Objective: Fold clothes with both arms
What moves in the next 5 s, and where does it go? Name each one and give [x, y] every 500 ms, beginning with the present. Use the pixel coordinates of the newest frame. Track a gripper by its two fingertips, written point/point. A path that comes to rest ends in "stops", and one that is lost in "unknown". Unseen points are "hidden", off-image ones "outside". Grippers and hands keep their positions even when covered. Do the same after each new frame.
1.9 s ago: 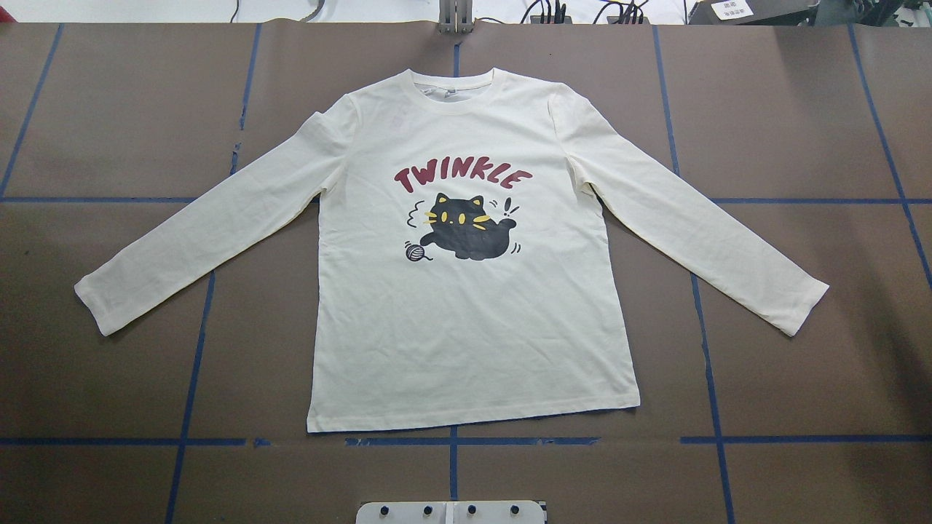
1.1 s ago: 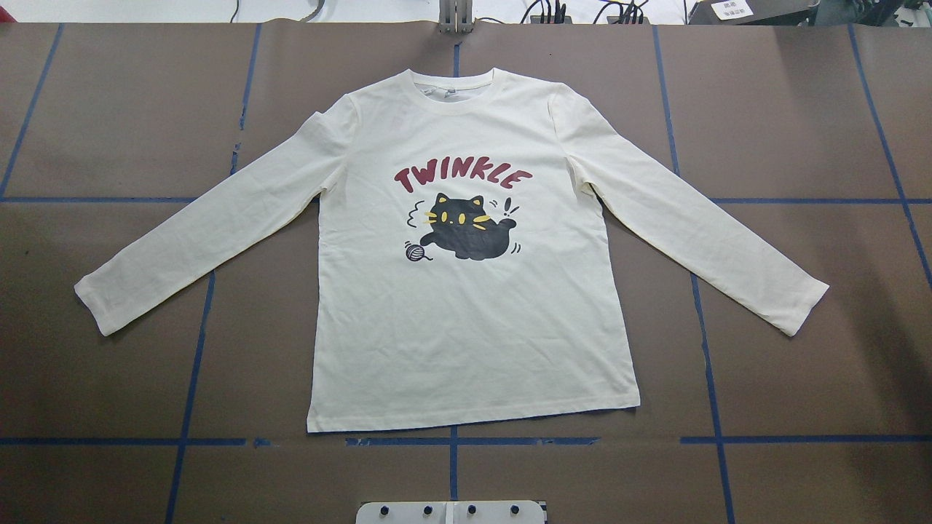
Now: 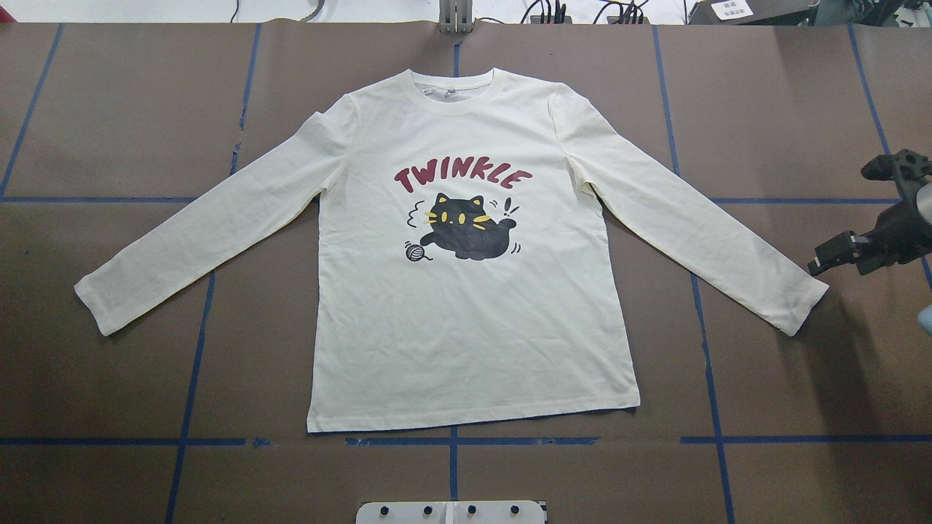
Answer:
cream long-sleeve shirt: [460, 250] [460, 250] [460, 250] [460, 250] [458, 250] [443, 249] [431, 249] stops
robot's left gripper: outside outside outside outside outside outside outside outside outside outside outside/[51, 249]
robot's right gripper: [812, 269]/[858, 268] [796, 289]/[834, 295] [801, 291]/[825, 295] [800, 286]/[806, 287] [777, 264]/[778, 264] [644, 161]/[645, 162] [437, 104]/[439, 105] [335, 170]/[336, 170] [323, 174]/[325, 175] [295, 153]/[330, 160] [437, 135]/[486, 153]

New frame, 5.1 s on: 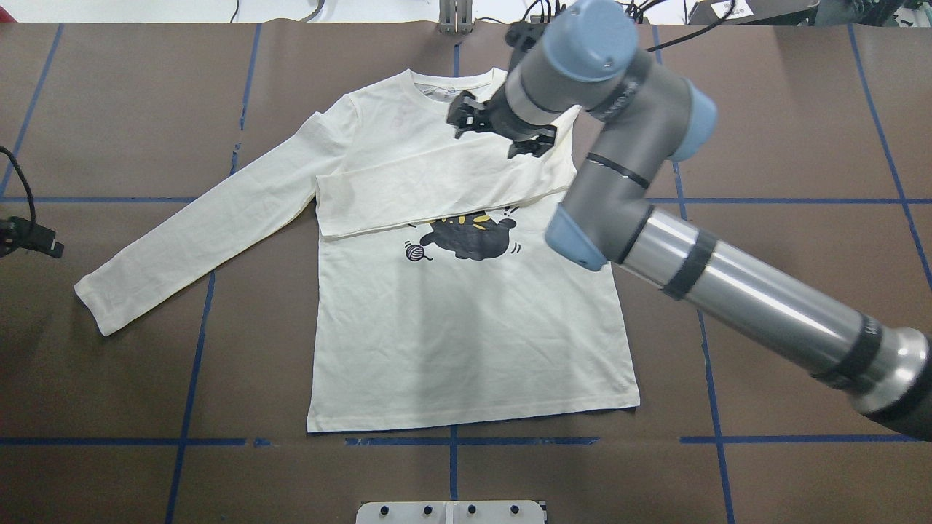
cream long-sleeve shirt: [428, 252] [428, 252] [428, 252] [428, 252] [428, 252] [428, 250] [424, 246] [430, 245] [449, 251] [463, 255] [463, 255]
robot's left gripper: [7, 252]/[59, 255] [43, 282]/[87, 283] [64, 282]/[99, 283] [72, 287]/[102, 288] [101, 291]/[102, 291] [89, 245]/[91, 245] [51, 186]/[53, 186] [200, 97]/[202, 97] [450, 124]/[451, 123] [549, 166]/[551, 165] [575, 165]/[583, 162]
robot's right gripper: [459, 134]/[507, 153] [570, 131]/[616, 153] [586, 139]/[632, 160] [586, 140]/[631, 161] [586, 140]/[632, 162] [605, 143]/[653, 165] [627, 145]/[675, 168] [646, 141]/[694, 165] [734, 124]/[782, 148] [809, 120]/[854, 147] [818, 126]/[863, 154]

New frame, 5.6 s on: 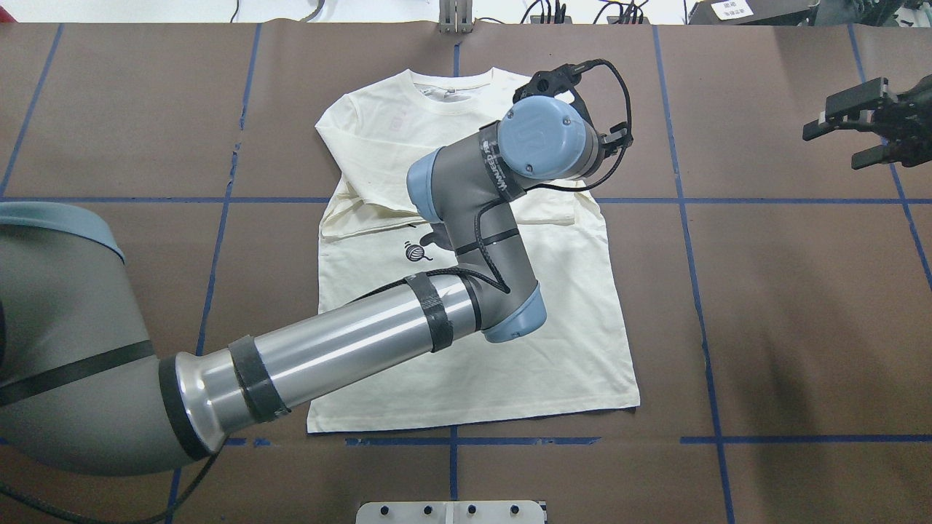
robot's left gripper: [569, 166]/[608, 149] [455, 153]/[496, 140] [321, 159]/[360, 153] [304, 162]/[343, 155] [302, 163]/[343, 155] [306, 164]/[346, 154] [305, 165]/[344, 156] [305, 166]/[344, 154] [304, 281]/[341, 262] [299, 389]/[332, 372] [305, 421]/[334, 406]
robot's right gripper: [801, 137]/[846, 163] [699, 193]/[748, 217] [599, 296]/[644, 324] [592, 367]/[633, 393] [609, 385]/[648, 409] [618, 395]/[642, 410] [624, 398]/[637, 406] [627, 395]/[628, 396] [619, 396]/[620, 396] stops

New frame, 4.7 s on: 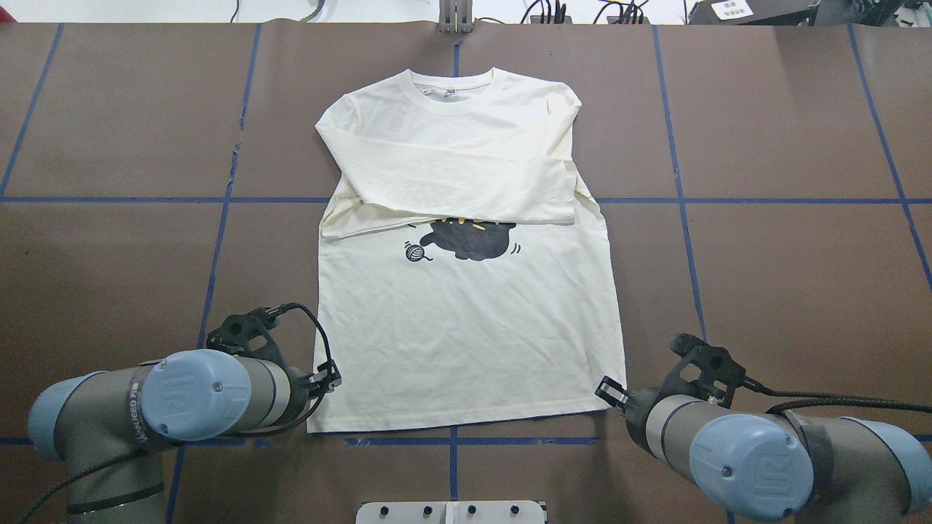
cream long-sleeve shirt: [463, 255] [463, 255] [463, 255] [463, 255] [462, 261] [461, 295] [462, 306] [460, 266] [458, 233] [456, 216] [456, 210]
robot's left gripper: [301, 401]/[332, 386] [305, 424]/[334, 409] [305, 431]/[330, 418] [310, 432]/[325, 424] [317, 430]/[318, 429] [286, 461]/[287, 461] [300, 454]/[301, 454] [323, 305]/[324, 304] [310, 208]/[310, 207] [308, 172]/[309, 172] [307, 167]/[307, 167]
robot's right gripper: [617, 399]/[618, 400] [617, 399]/[618, 400] [617, 399]/[618, 399] [616, 399]/[617, 399] [615, 402]/[616, 402] [632, 459]/[634, 459] [632, 438]/[633, 438] [597, 298]/[598, 298] [592, 193]/[593, 194] [588, 157]/[589, 157] [592, 151]/[593, 152]

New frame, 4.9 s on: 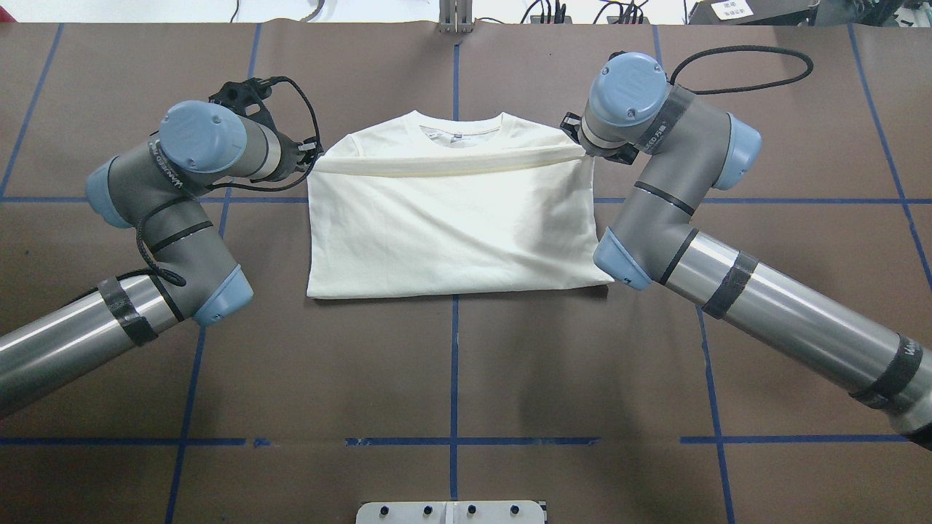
cream long-sleeve shirt: [456, 210] [456, 210] [456, 210] [456, 210] [456, 210] [456, 210] [457, 211] [465, 222] [505, 306] [532, 365] [532, 365]
robot's left gripper: [306, 168]/[307, 167] [311, 164]/[311, 164] [310, 151]/[322, 146] [309, 145]/[328, 135] [312, 143]/[330, 133] [312, 143]/[330, 133] [311, 143]/[329, 134] [312, 143]/[331, 133] [321, 138]/[340, 128] [338, 158]/[357, 145] [332, 238]/[352, 221]
robot's right gripper: [591, 152]/[592, 152] [590, 153]/[591, 153] [574, 147]/[584, 152] [576, 200]/[599, 213] [580, 244]/[610, 262] [592, 262]/[621, 280] [599, 284]/[610, 290] [611, 324]/[612, 324] [599, 517]/[600, 518] [577, 498]/[613, 518] [595, 324]/[644, 365]

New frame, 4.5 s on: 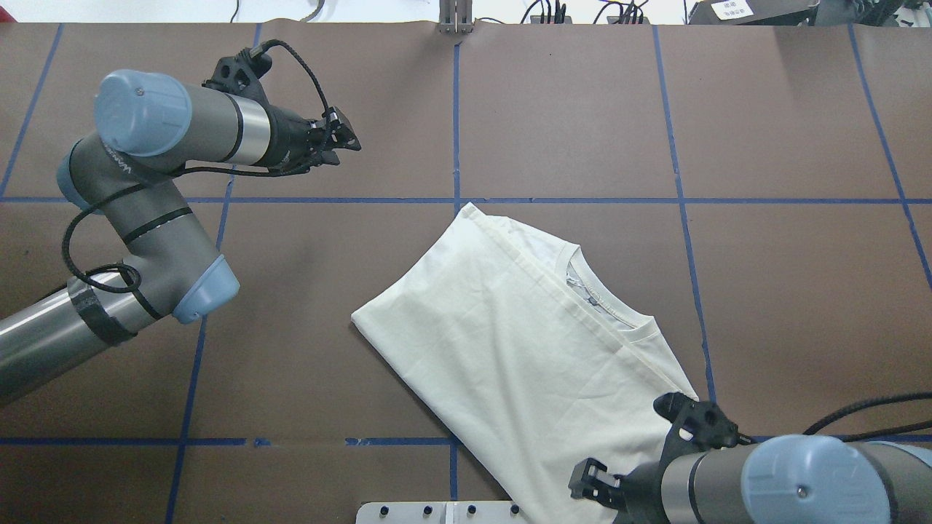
cream long-sleeve shirt: [532, 365] [532, 365] [532, 365] [532, 365] [532, 365] [527, 359] [508, 336] [448, 267] [441, 259] stops
robot's left gripper: [339, 160]/[358, 146] [332, 240]/[352, 223] [358, 318]/[378, 300] [362, 328]/[381, 312] [362, 324]/[372, 316] [363, 312]/[363, 311] [357, 201]/[357, 201] [372, 110]/[373, 109] [346, 136]/[362, 122] stops
robot's right gripper: [577, 494]/[614, 514] [595, 319]/[644, 360] [618, 219]/[666, 254] [615, 211]/[663, 245] [612, 211]/[660, 244] [607, 209]/[655, 242] [598, 206]/[646, 240] [560, 219]/[608, 253] [498, 305]/[543, 341] [493, 357]/[524, 384] [496, 362]/[525, 388]

